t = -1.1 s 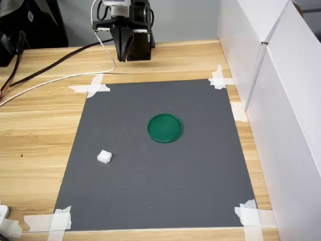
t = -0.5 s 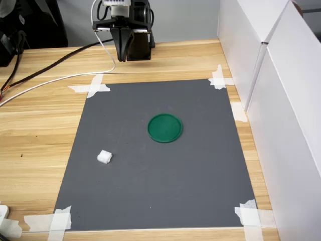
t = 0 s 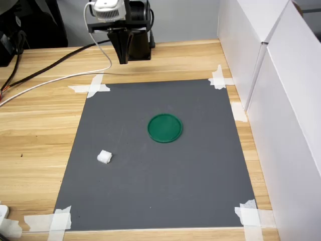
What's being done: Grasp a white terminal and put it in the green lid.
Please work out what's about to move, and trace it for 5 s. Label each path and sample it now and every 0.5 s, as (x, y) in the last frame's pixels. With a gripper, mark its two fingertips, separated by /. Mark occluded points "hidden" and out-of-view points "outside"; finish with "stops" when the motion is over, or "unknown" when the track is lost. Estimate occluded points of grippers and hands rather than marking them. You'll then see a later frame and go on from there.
white terminal: (104, 157) (104, 157) (104, 157) (104, 157) (104, 157) hidden hidden hidden (115, 136) (158, 101) (160, 117)
gripper: (123, 66)/(123, 66) (109, 89)/(109, 89) (83, 112)/(83, 112) (93, 126)/(74, 136) (109, 122)/(80, 141) (113, 139)/(86, 159) (117, 144)/(92, 163) (111, 151)/(100, 159) (114, 126)/(102, 134) (157, 93)/(151, 102) (158, 111)/(153, 120)

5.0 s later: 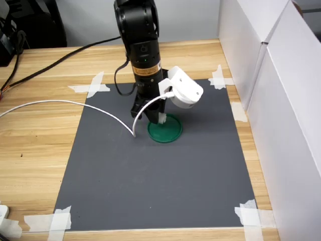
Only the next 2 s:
gripper: (158, 112)/(153, 120) (163, 110)/(151, 129) (170, 94)/(155, 103) (129, 6)/(129, 6) (101, 23)/(101, 23)

